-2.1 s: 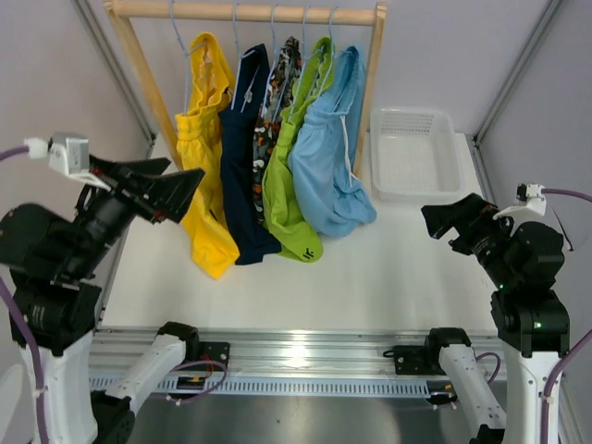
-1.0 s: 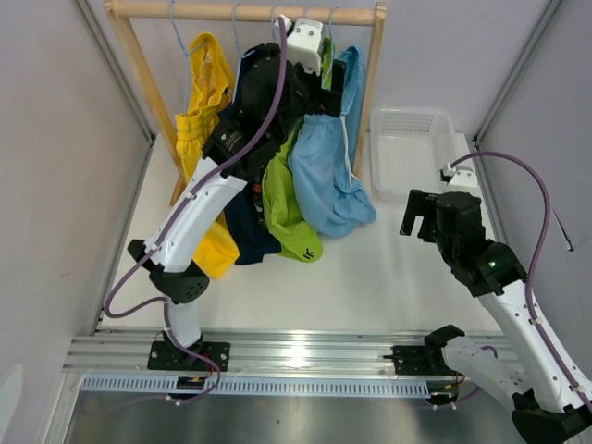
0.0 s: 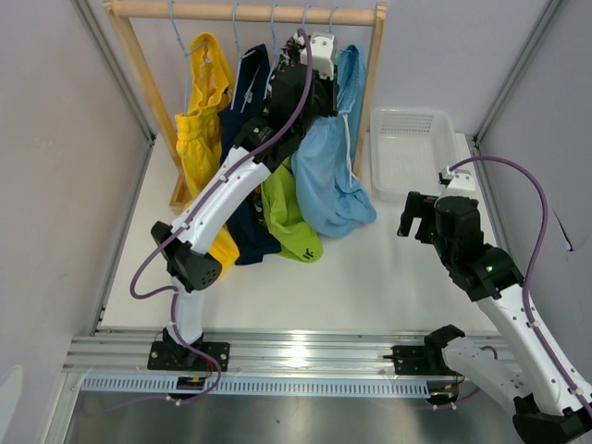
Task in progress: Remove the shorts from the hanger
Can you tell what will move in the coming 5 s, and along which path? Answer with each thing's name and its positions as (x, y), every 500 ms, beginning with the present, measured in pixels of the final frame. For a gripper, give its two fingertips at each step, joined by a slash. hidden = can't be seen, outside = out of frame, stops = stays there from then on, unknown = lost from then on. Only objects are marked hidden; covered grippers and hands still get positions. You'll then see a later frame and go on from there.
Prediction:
light blue shorts: (334, 158) (333, 152) (320, 158) (280, 209) (269, 245) (279, 272) (271, 263) (308, 250) (318, 261) (363, 210) (427, 122)
light blue wire hanger: (335, 69) (332, 63) (319, 70) (286, 135) (274, 185) (274, 202) (273, 199) (270, 177) (292, 147) (307, 169) (291, 209)
robot's left gripper: (331, 87)/(338, 88) (334, 88)/(334, 88) (309, 66)/(309, 66) (273, 155)/(273, 155) (253, 204)/(253, 204) (257, 223)/(257, 223) (255, 217)/(255, 217) (247, 215)/(247, 215) (259, 191)/(259, 191) (292, 206)/(292, 206) (278, 232)/(278, 232)
robot's right gripper: (404, 215)/(440, 219) (404, 216)/(440, 220) (404, 214)/(441, 219) (390, 207)/(424, 205) (370, 196)/(399, 184) (353, 193)/(370, 183) (365, 187)/(365, 187) (426, 164)/(426, 164) (370, 204)/(370, 204) (415, 95)/(415, 95) outside

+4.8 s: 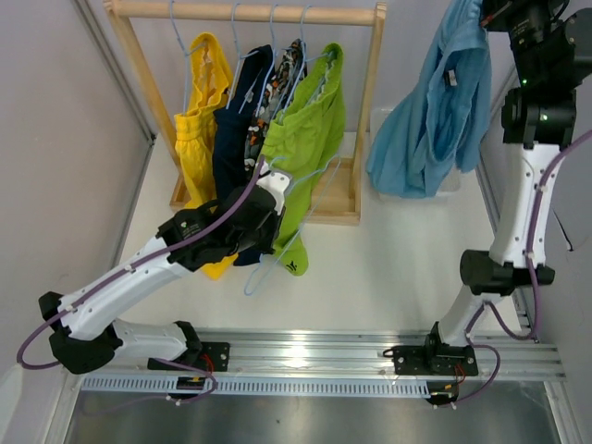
light blue shorts: (435, 113) (409, 143) (413, 146) stops
light blue wire hanger: (289, 217) (296, 190) (323, 108) (313, 101) (310, 99) (334, 97) (341, 87) (347, 85) stops
robot's left gripper: (277, 233)/(277, 233) (285, 209)/(285, 209) (315, 124)/(315, 124) (317, 104)/(317, 104) (302, 93)/(302, 93) (339, 107)/(339, 107) (345, 80)/(345, 80) (352, 84)/(352, 84) (304, 94)/(342, 104) (261, 100)/(294, 124) (312, 135)/(304, 175)
robot's right gripper: outside (414, 101)/(420, 105) (415, 155)/(428, 160) (389, 192)/(403, 195) (386, 196)/(401, 199) (389, 206)/(403, 209) (389, 211)/(404, 214) (386, 213)/(400, 215) (386, 215)/(400, 217) (379, 218)/(393, 220) (375, 221)/(390, 222)

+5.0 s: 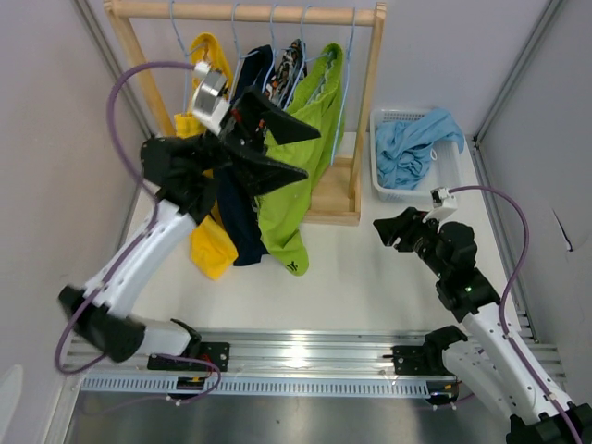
lime green shorts: (298, 154) (298, 154) (298, 154) (298, 154) (287, 173) (276, 191) (265, 210) (263, 232) (261, 254) (259, 259) (261, 262)
orange camouflage shorts: (274, 128) (274, 128) (274, 128) (274, 128) (276, 128) (277, 129) (279, 129) (280, 134) stops
light blue wire hanger: (305, 74) (305, 74) (305, 74) (305, 74) (291, 94) (277, 115) (263, 136) (268, 169) (275, 202) (276, 204) (279, 209)
robot's left gripper: (317, 132)/(306, 170) (296, 44)/(320, 67) (267, 77)/(295, 84) (275, 97)/(297, 104) (289, 101)/(289, 101) (272, 86)/(272, 86) (241, 157)/(241, 157) (234, 228)/(234, 228) (239, 234)/(239, 234) (239, 235)/(239, 235) (241, 239)/(241, 239)
robot's right gripper: (376, 221)/(390, 222) (377, 220)/(392, 222) (375, 222)/(390, 224) (376, 225)/(391, 227) (377, 227)/(392, 229) (377, 227)/(392, 229) (377, 216)/(392, 216) (355, 210)/(370, 202) (337, 203)/(352, 190) (355, 212)/(374, 196) (351, 209)/(371, 193)

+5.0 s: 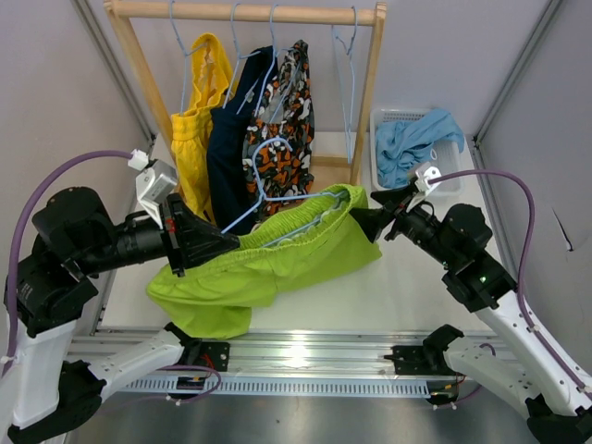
lime green shorts: (261, 262) (275, 257) (299, 249) (313, 250) (420, 181) (436, 116) (421, 146) stops
light blue wire hanger: (279, 209) (278, 197) (273, 174) (258, 158) (254, 190) (258, 193) (285, 143) (307, 103) (305, 74) (307, 85) (299, 91)
robot's left gripper: (241, 239)/(241, 239) (243, 238)/(243, 238) (243, 231)/(243, 231) (247, 207)/(247, 207) (241, 223)/(241, 223) (250, 227)/(250, 227) (278, 168)/(278, 168) (312, 109)/(312, 109) (311, 90)/(311, 90) (313, 99)/(316, 100) (244, 88)/(274, 91)
robot's right gripper: (351, 209)/(371, 193) (353, 197)/(353, 197) (406, 174)/(406, 174) (371, 203)/(371, 203) (454, 75)/(454, 75) (432, 25)/(432, 25) (410, 159)/(427, 167) (415, 186)/(433, 192) (398, 196)/(415, 200) (395, 198)/(412, 202) (382, 202)/(409, 207)

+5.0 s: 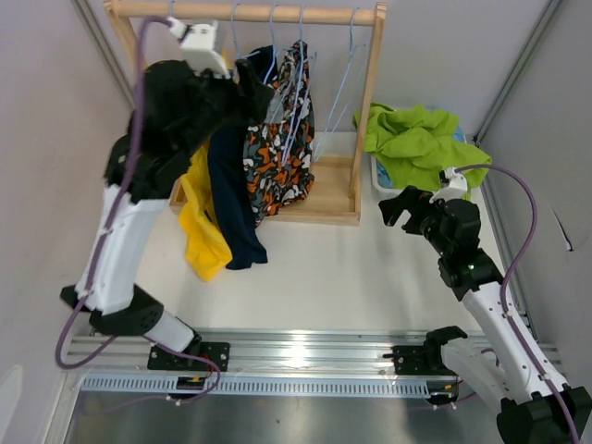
orange camouflage shorts: (281, 139) (281, 139) (281, 139) (282, 139) (275, 170) (268, 202) (261, 234) (265, 252) (270, 251) (281, 249) (302, 237)
light blue wire hanger: (299, 91) (299, 87) (302, 89) (303, 89) (306, 87) (309, 85) (312, 83) (304, 84) (303, 85) (297, 85) (294, 83)
light blue wire hanger: (275, 76) (275, 76) (275, 76) (277, 76) (271, 114) (266, 154) (260, 194) (272, 218) (275, 207) (278, 205) (283, 202)
robot's left gripper: (243, 88)/(274, 91) (249, 97)/(276, 100) (249, 96)/(274, 99) (269, 100)/(270, 100) (261, 82)/(261, 82) (234, 133)/(234, 133) (236, 222)/(236, 222) (242, 247)/(242, 247) (245, 232)/(245, 232) (246, 238)/(246, 238) (251, 241)/(251, 241)
robot's right gripper: (381, 202)/(409, 207) (381, 208)/(410, 213) (383, 209)/(412, 214) (381, 211)/(411, 216) (381, 212)/(410, 217) (379, 208)/(408, 211) (357, 199)/(380, 187) (357, 204)/(379, 188) (356, 207)/(376, 189) (341, 187)/(341, 187) (393, 162)/(393, 162)

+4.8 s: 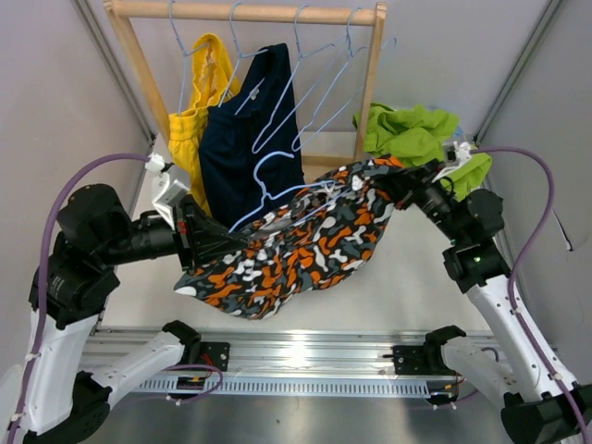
orange camouflage shorts: (296, 241) (317, 229) (328, 225) (338, 226) (374, 210) (407, 190) (421, 157) (439, 101) (422, 127) (426, 139) (424, 145)
light blue wire hanger: (280, 203) (288, 199) (289, 190) (240, 161) (205, 156) (220, 173) (257, 168) (271, 146) (273, 125) (269, 108) (250, 100)
robot's left gripper: (249, 240)/(249, 240) (254, 243)/(254, 243) (255, 242)/(255, 242) (246, 235)/(246, 235) (253, 196)/(253, 196) (225, 231)/(225, 231) (271, 219)/(271, 219) (285, 201)/(285, 201) (289, 165)/(289, 165) (282, 152)/(282, 152) (222, 126)/(222, 126)
robot's right gripper: (377, 167)/(377, 167) (404, 159)/(404, 159) (410, 150)/(410, 150) (415, 157)/(415, 157) (384, 179)/(384, 179) (440, 109)/(440, 109) (464, 89)/(464, 89) outside (419, 152)/(420, 153) (399, 161)/(400, 161) (391, 163)/(391, 163)

